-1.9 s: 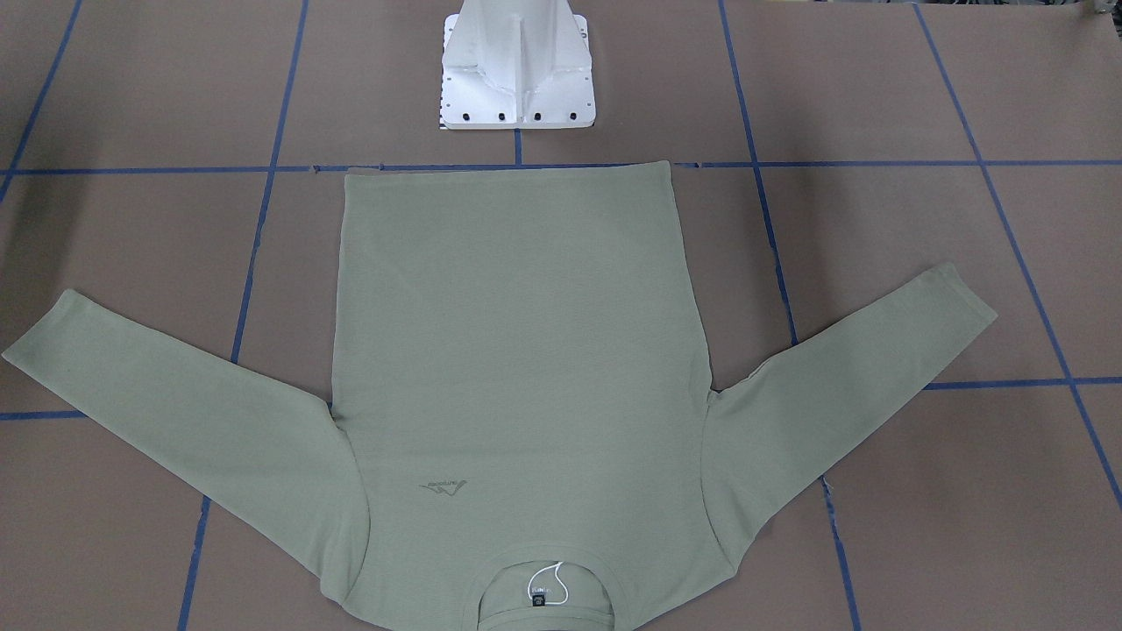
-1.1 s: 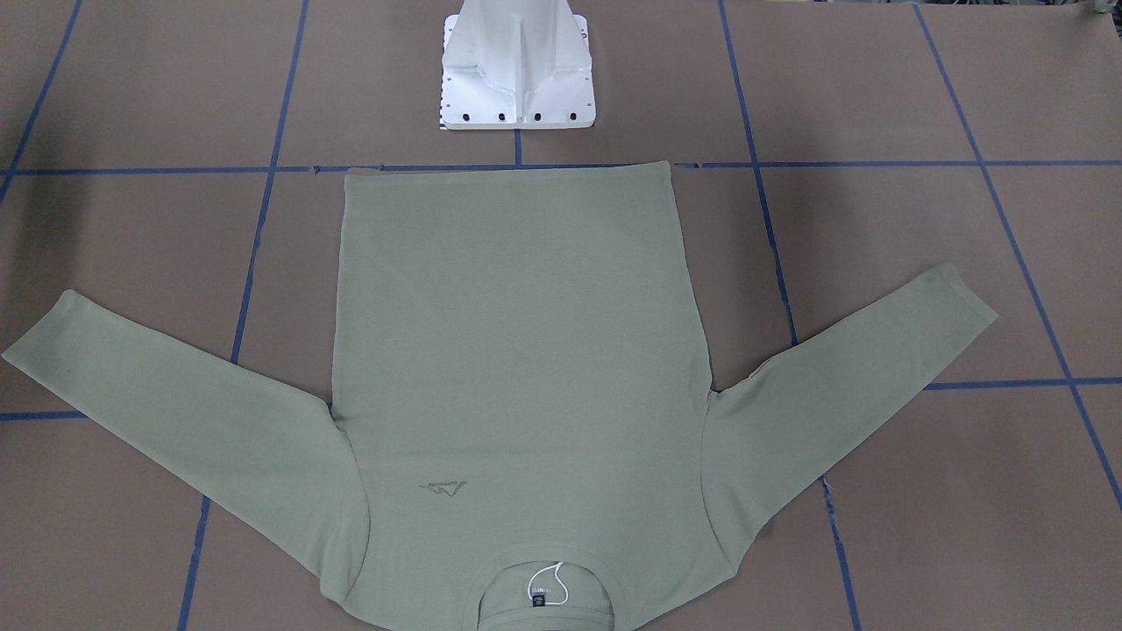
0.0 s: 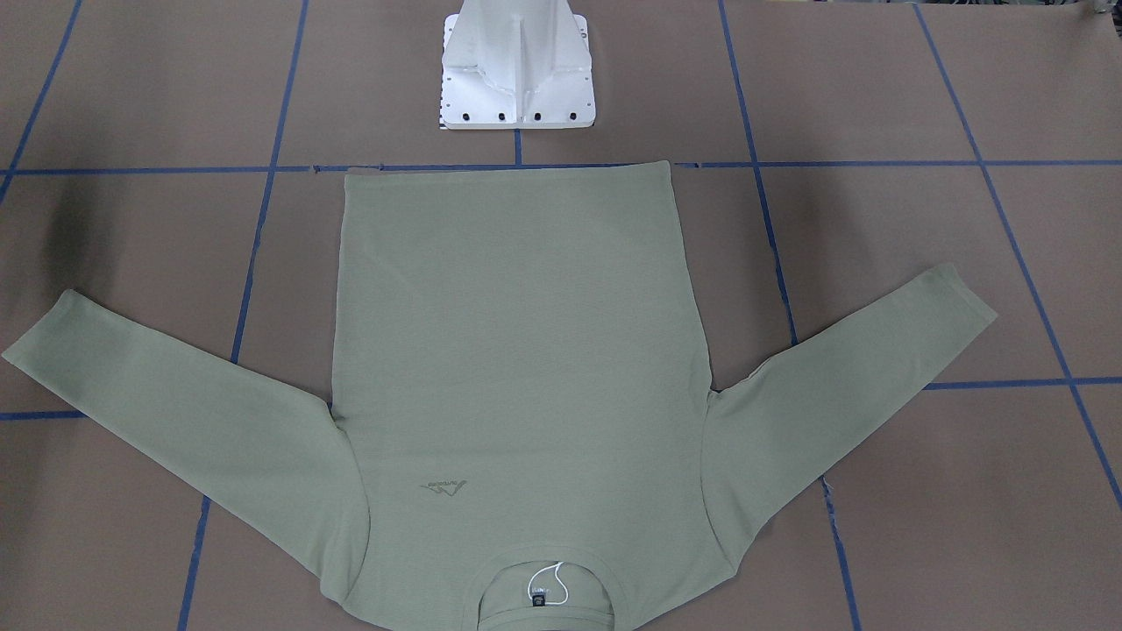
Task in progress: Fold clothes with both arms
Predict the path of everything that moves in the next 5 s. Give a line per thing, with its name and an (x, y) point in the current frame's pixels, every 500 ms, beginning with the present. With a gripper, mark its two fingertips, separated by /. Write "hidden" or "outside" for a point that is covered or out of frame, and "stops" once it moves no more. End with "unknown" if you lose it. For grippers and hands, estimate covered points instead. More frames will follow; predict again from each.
robot's right gripper: outside (12, 341)/outside (51, 357)/outside (57, 347)/outside (54, 322)/outside (68, 320)/(4, 335) (68, 321)/(9, 334) (60, 325)/(27, 333) (47, 327)/(44, 328) (47, 324)/(44, 325) (76, 336)/(73, 337)

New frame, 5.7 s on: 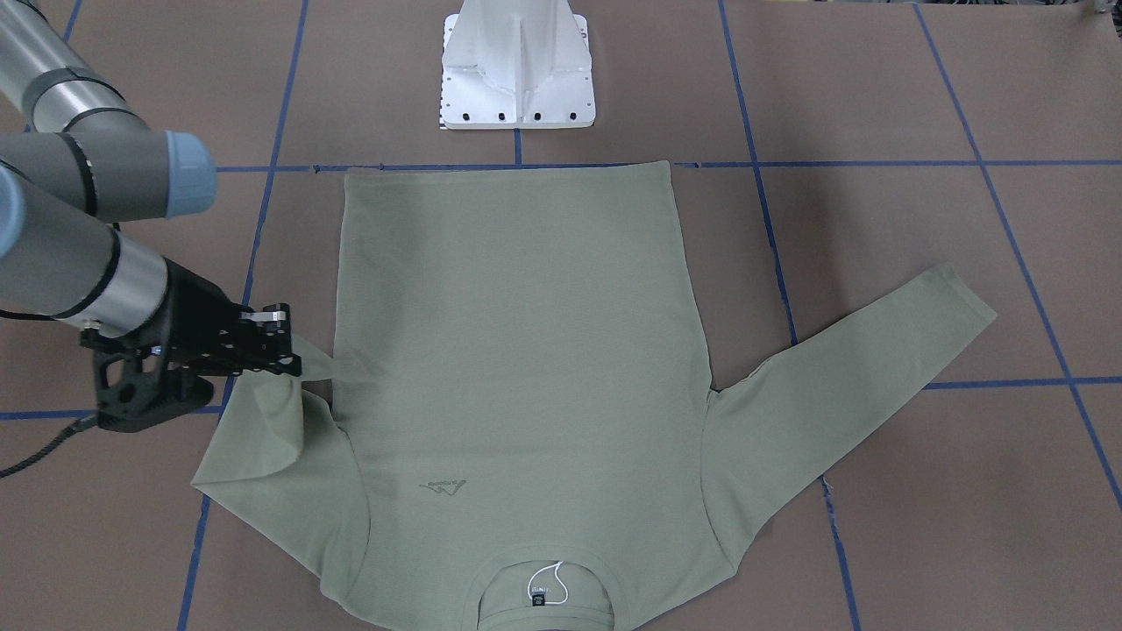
robot's left gripper: outside outside outside outside outside outside outside outside outside (1096, 314)/(1037, 311) (1045, 301)/(997, 309)
robot's right gripper: (290, 367)/(286, 368) (452, 405)/(448, 407) (590, 370)/(586, 372) (648, 324)/(644, 326) (648, 349)/(645, 351) (671, 366)/(667, 367) (728, 341)/(679, 365) (739, 335)/(670, 359) (649, 338)/(576, 355) (513, 336)/(435, 347) (371, 310)/(285, 324)

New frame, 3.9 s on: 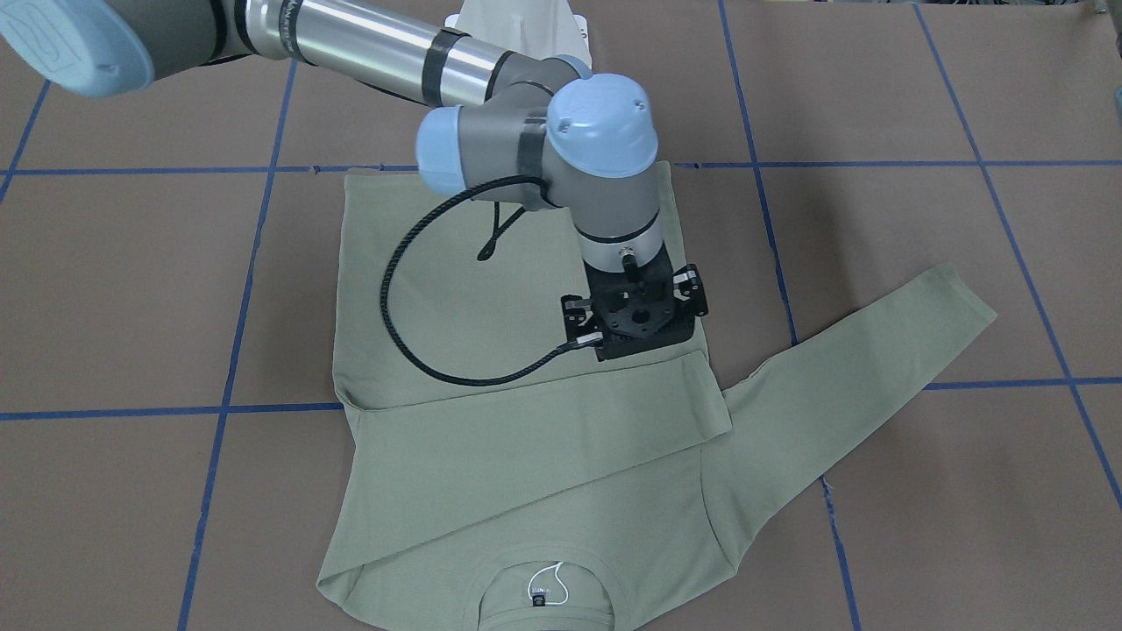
robot's left gripper: outside (1115, 313)/(1053, 307) (1054, 305)/(1004, 311) (1009, 296)/(963, 307) (1006, 289)/(959, 302) (1006, 288)/(959, 302) (1000, 287)/(953, 301) (994, 286)/(947, 299) (988, 289)/(948, 300) stops
robot's right gripper: (679, 337)/(606, 355) (545, 336)/(468, 348) (400, 319)/(316, 331) (312, 290)/(226, 304) (305, 283)/(220, 298) stops

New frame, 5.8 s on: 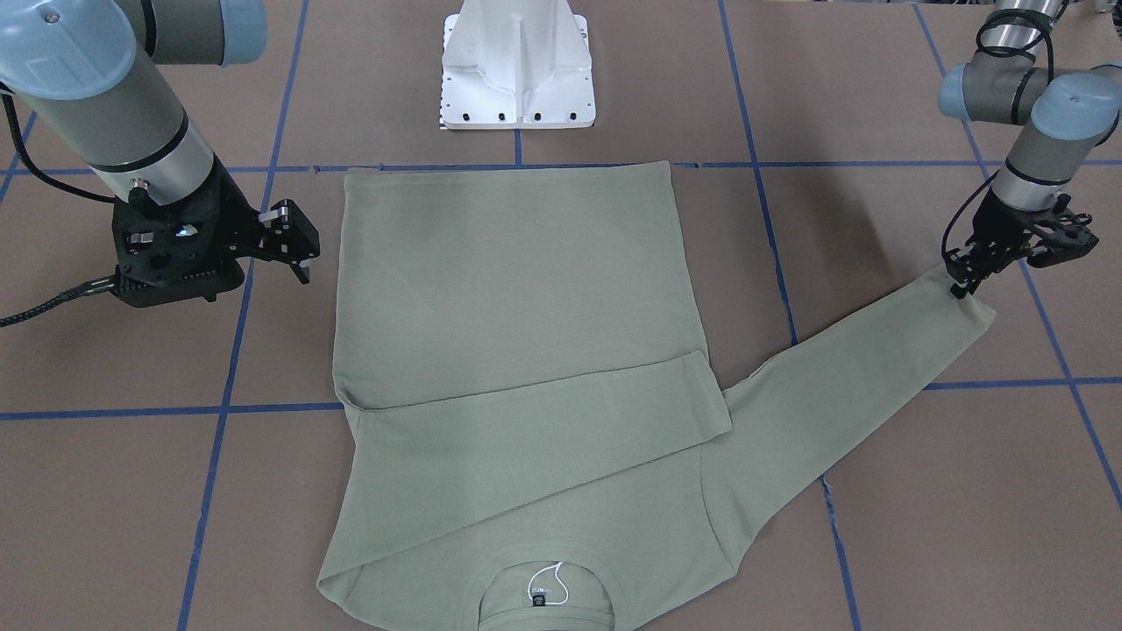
green long-sleeved shirt: (563, 414) (560, 414) (557, 415) (551, 415) (542, 415) (533, 415) stops
robot's left gripper: (962, 294)/(956, 296) (949, 290)/(947, 290) (897, 290)/(895, 291) (806, 325)/(804, 325) (722, 336)/(720, 337) (567, 355)/(565, 356) (453, 338)/(450, 338) (437, 364)/(434, 365) (387, 360)/(383, 361) (405, 360)/(348, 367) (445, 356)/(384, 363)
robot's right gripper: (303, 277)/(219, 294) (296, 278)/(211, 294) (260, 261)/(175, 275) (206, 250)/(121, 258) (163, 240)/(78, 246) (155, 237)/(70, 242) (154, 236)/(69, 240) (153, 234)/(69, 238) (155, 234)/(71, 239) (161, 234)/(78, 239) (171, 232)/(89, 237)

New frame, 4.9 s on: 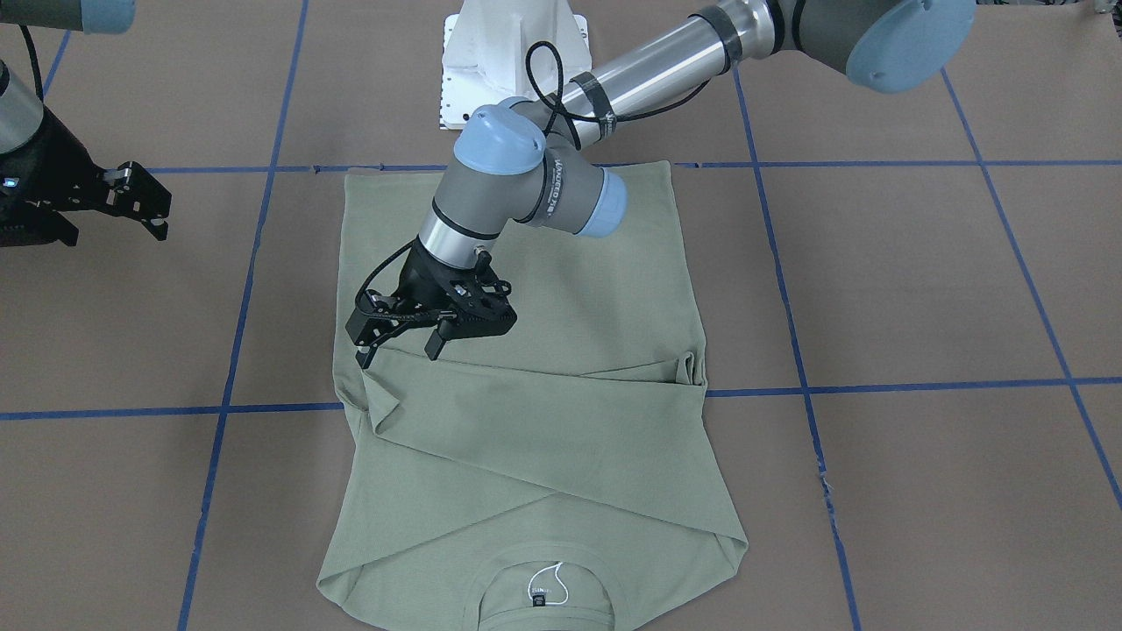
robot's left gripper: (427, 357)/(364, 363) (532, 328)/(473, 332) (655, 259)/(595, 253) (732, 226)/(674, 220) (742, 216)/(685, 208) (737, 212)/(680, 205) (734, 211)/(677, 203) stops
robot's right gripper: (163, 234)/(80, 239) (245, 222)/(171, 227) (329, 202)/(264, 205) (369, 186)/(309, 189) (375, 175)/(317, 177) (375, 173)/(319, 175) (376, 175)/(320, 177) (374, 177)/(319, 178) (368, 179)/(329, 180) (353, 180)/(347, 181) (358, 172)/(356, 172)

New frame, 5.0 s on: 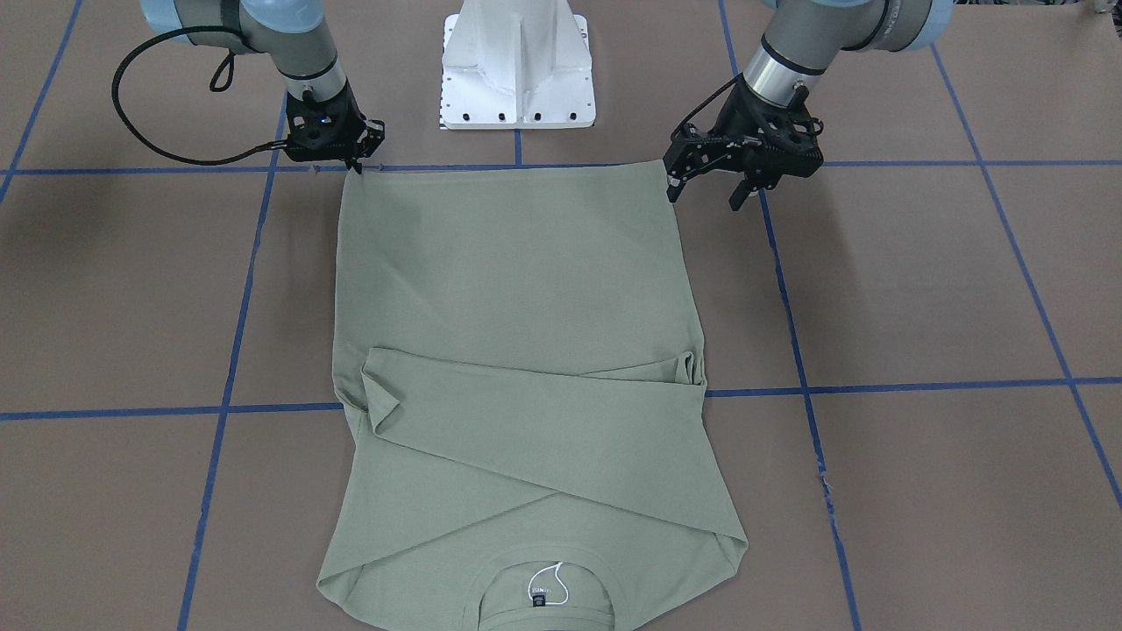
green long-sleeved shirt: (528, 415) (528, 415) (528, 415) (528, 415) (528, 415) (528, 415) (528, 415) (525, 390) (521, 349) (517, 307) (515, 280)
robot's left gripper: (729, 208)/(671, 200) (689, 172)/(638, 173) (669, 144)/(622, 151) (679, 162)/(632, 171) (684, 171)/(638, 181) (675, 174)/(638, 181) (659, 177)/(644, 180) (647, 176)/(645, 176) (642, 150)/(639, 151) (628, 70)/(625, 70) (632, 30)/(630, 30)
robot's right gripper: (358, 172)/(356, 172) (362, 163)/(360, 163) (363, 163)/(361, 163) (362, 165)/(360, 165) (361, 166)/(358, 166) (360, 167)/(357, 167) (359, 168)/(357, 168) (356, 166)/(354, 166) (346, 143)/(344, 143) (337, 91)/(335, 91) (329, 55)/(326, 56)

